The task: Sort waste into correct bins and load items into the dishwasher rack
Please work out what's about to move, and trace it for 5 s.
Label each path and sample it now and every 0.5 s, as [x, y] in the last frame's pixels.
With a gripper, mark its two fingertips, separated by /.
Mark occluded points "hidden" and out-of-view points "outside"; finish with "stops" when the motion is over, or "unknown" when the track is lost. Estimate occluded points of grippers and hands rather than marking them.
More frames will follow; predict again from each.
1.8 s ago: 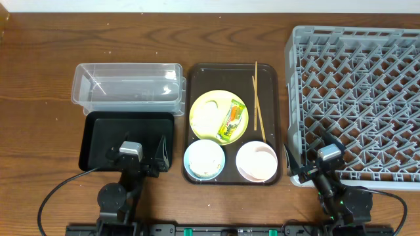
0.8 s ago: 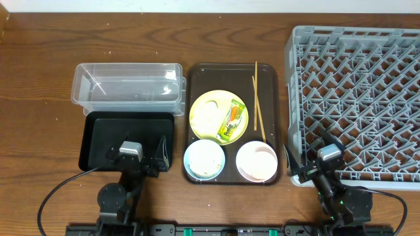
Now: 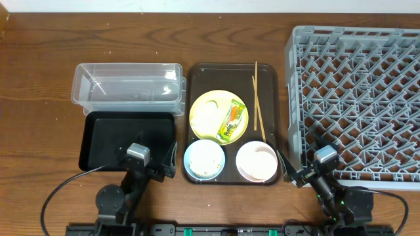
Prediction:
white cup: [261, 164] [261, 164] [261, 164] [261, 164] [254, 155] [227, 116] [224, 122] [268, 112] [330, 127] [342, 138] [335, 142]
robot's left gripper: [142, 132]/[174, 142] [155, 115]/[186, 123] [208, 134]/[235, 142] [236, 154]/[259, 165] [247, 153]/[248, 153] [208, 113]/[209, 113] [209, 120]/[209, 120] [202, 119]/[209, 118] [172, 126]/[189, 122] [170, 127]/[187, 123] [182, 136]/[202, 137]
robot's right gripper: [278, 150]/[309, 133] [294, 129]/[331, 115] [279, 119]/[309, 106] [299, 113]/[328, 117] [296, 114]/[328, 118] [262, 120]/[279, 91] [226, 138]/[227, 114] [250, 122]/[255, 109] [347, 139]/[362, 150] [339, 132]/[353, 143] [328, 114]/[351, 131]

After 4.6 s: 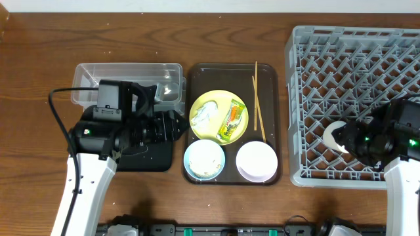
blue bowl: [204, 160] [204, 160] [204, 160] [204, 150] [179, 131] [157, 128] [152, 124] [148, 125] [152, 132] [175, 139] [187, 144]
yellow plate: [219, 117] [219, 117] [219, 117] [226, 107] stops
crumpled white napkin: [204, 115] [204, 115] [204, 115] [210, 107] [210, 107] [210, 107] [210, 107] [210, 107] [210, 107] [210, 107] hidden
green and orange snack wrapper: [231, 121] [231, 121] [231, 121] [236, 109] stops
rice and food scraps: [205, 161] [205, 161] [205, 161] [205, 151] [180, 133] [150, 147] [143, 148] [142, 142] stops
robot's left gripper: [171, 129]/[188, 125] [187, 139]/[207, 141] [214, 150]/[227, 154] [221, 157]/[222, 157] [201, 132]/[202, 132] [156, 120]/[156, 120] [148, 112]/[148, 111] [144, 115]/[144, 115] [149, 123]/[149, 122] [186, 141]/[187, 141] [216, 156]/[221, 156]
robot's right gripper: [336, 133]/[350, 144] [325, 107]/[348, 120] [319, 108]/[339, 116] stops

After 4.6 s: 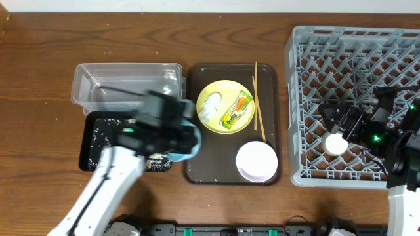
blue bowl: [180, 140] [188, 145] [197, 149] [202, 151] stops
crumpled white napkin: [210, 107] hidden hidden hidden hidden hidden [154, 90] [154, 91] [154, 92] hidden hidden
robot's left gripper: [196, 142]/[197, 142] [211, 155]/[222, 156] [212, 115]/[230, 119] [205, 105]/[219, 108] [210, 99]/[211, 99] [160, 80]/[178, 79] [222, 109]/[238, 117] [228, 114]/[229, 115] [165, 79]/[166, 79] [146, 86]/[166, 82] [155, 88]/[179, 88]

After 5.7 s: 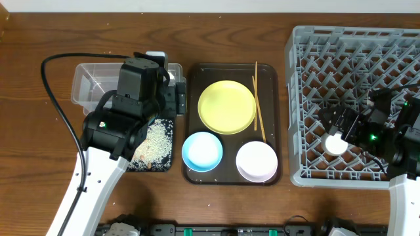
blue bowl: [202, 151] [202, 151] [202, 151] [202, 151] [202, 151] [202, 151] [202, 151] [202, 151] [202, 151] [203, 156] [203, 163]
robot's left gripper: [150, 90]/[182, 89] [124, 104]/[160, 102] [119, 124]/[152, 122] [116, 131]/[149, 129] [121, 136]/[152, 133] stops
robot's right gripper: [319, 112]/[344, 123] [320, 112]/[345, 123] [320, 112]/[345, 123] [320, 112]/[345, 123] [320, 112]/[345, 123] [321, 110]/[345, 122] [251, 120]/[281, 114] [247, 100]/[270, 99] [252, 92]/[264, 92] [237, 126]/[243, 127] [252, 103]/[252, 103]

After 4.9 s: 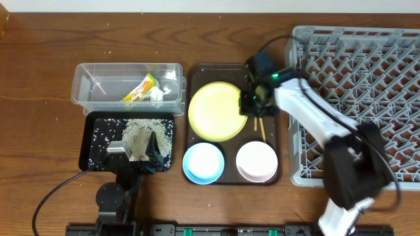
blue bowl: [203, 163] [202, 163] [202, 163] [202, 163] [202, 162] [203, 162] [219, 130] hidden hidden hidden [364, 98]
yellow plate: [219, 111] [312, 50] [387, 39] [364, 47] [346, 54] stops
robot's right gripper: [248, 109]/[248, 109] [358, 67]/[358, 67] [400, 65]/[400, 65] [351, 61]/[374, 68] [228, 112]/[247, 106] [215, 151]/[218, 149] [264, 96]/[264, 96] [404, 92]/[404, 92] outside [402, 109]/[402, 109] [373, 98]/[377, 98]

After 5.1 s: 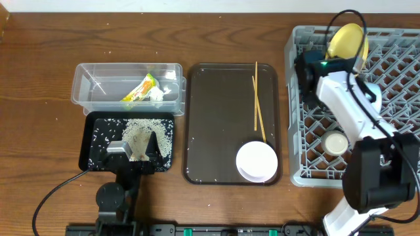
blue bowl: [364, 98] [351, 104] [347, 106] stops
pink bowl: [257, 161] [257, 161] [254, 159] [250, 156] hidden hidden [402, 102] [393, 105] [378, 112] stops
robot's right gripper: [364, 98]/[373, 97] [254, 115]/[275, 107] [252, 143]/[265, 132] [262, 148]/[262, 148] [326, 94]/[326, 94] outside outside [380, 109]/[394, 110] [305, 94]/[323, 94] [248, 93]/[261, 91] [258, 101]/[258, 101]

